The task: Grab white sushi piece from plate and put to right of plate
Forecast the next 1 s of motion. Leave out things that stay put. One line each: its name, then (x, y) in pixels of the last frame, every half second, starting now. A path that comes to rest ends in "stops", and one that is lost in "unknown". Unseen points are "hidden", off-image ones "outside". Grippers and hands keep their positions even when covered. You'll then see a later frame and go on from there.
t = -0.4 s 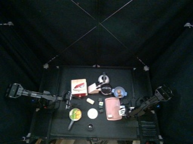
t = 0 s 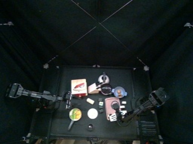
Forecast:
white slotted spatula: (117, 116) (113, 116) (115, 115)

